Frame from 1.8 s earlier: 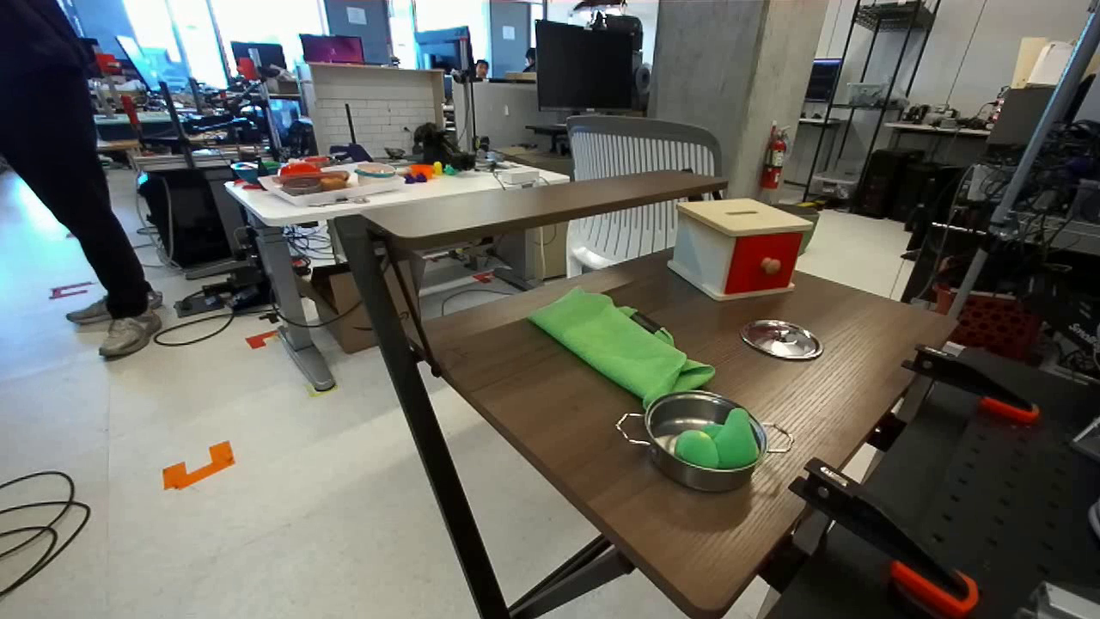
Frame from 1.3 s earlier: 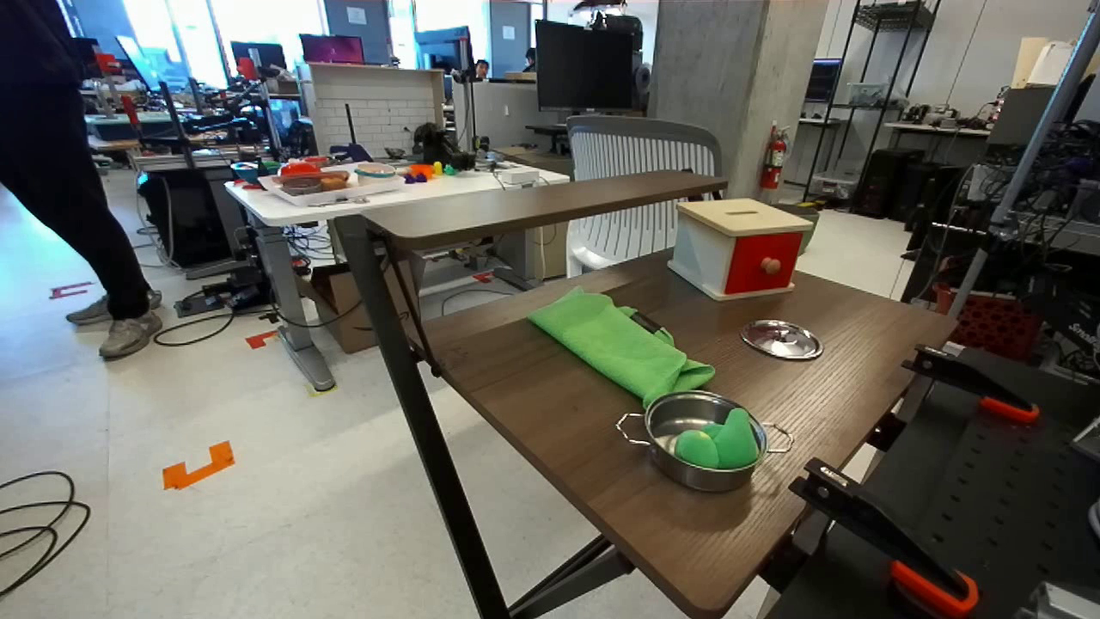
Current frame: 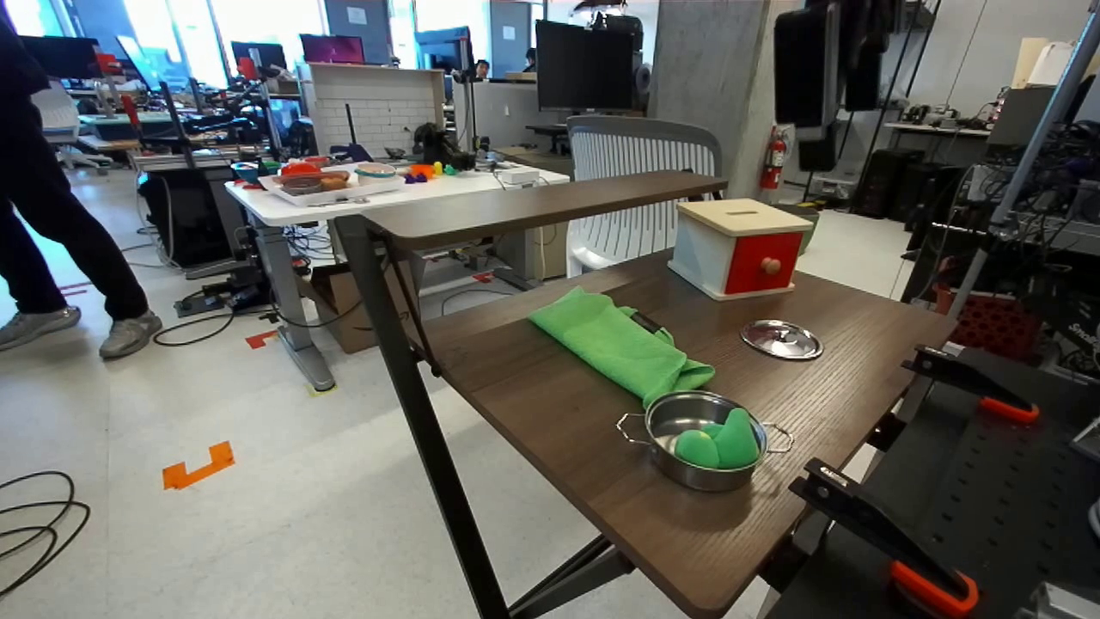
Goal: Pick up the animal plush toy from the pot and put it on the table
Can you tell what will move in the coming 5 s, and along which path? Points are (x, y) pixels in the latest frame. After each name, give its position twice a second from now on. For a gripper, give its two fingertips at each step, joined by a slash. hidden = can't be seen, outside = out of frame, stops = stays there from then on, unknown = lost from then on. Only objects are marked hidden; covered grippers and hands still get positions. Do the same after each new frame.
gripper: (857, 110)/(817, 167) (747, 172)/(727, 222) (746, 178)/(727, 228) (735, 265)/(754, 326) (762, 317)/(810, 380) (749, 358)/(806, 421) (722, 401)/(779, 470) (722, 436)/(747, 468) (718, 428)/(749, 468) (701, 399)/(755, 470) (686, 388)/(730, 453)

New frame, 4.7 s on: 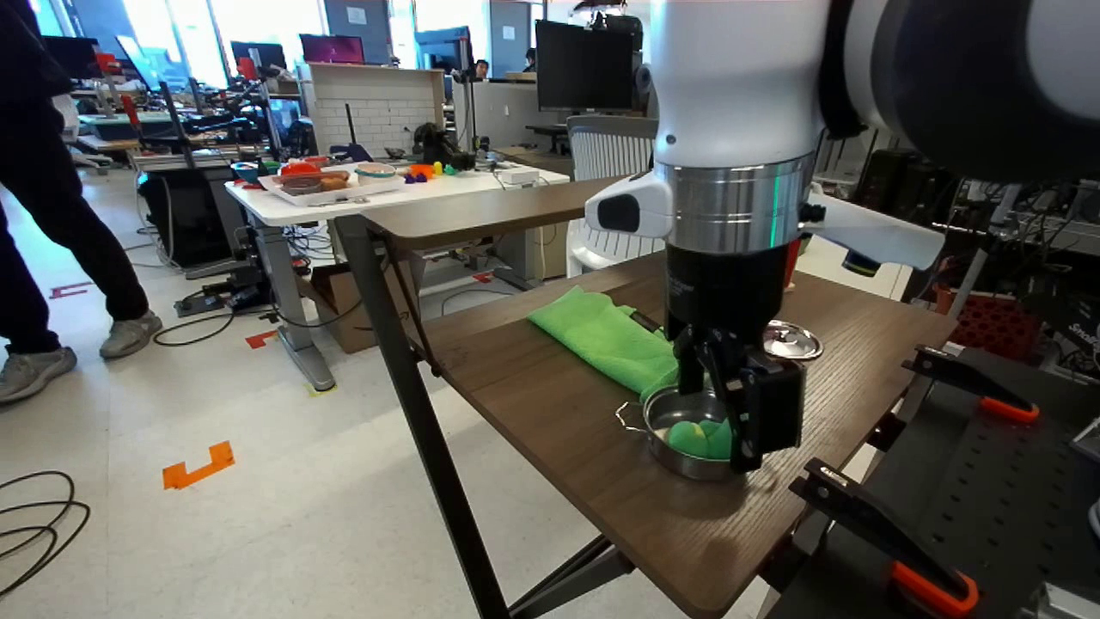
green plush toy: (708, 437) (702, 435) (695, 430) (699, 442) (686, 425) (654, 320) (574, 257) (524, 252) (517, 288) (522, 329) (528, 342)
gripper: (691, 392)/(742, 463) (689, 397)/(720, 444) (702, 417)/(707, 426) (710, 432)/(713, 437) (699, 411)/(703, 417) (671, 314)/(674, 318) (589, 240)/(590, 244) (537, 245)/(537, 249) (531, 285)/(531, 288) (533, 319)/(533, 330) (534, 308)/(536, 345)

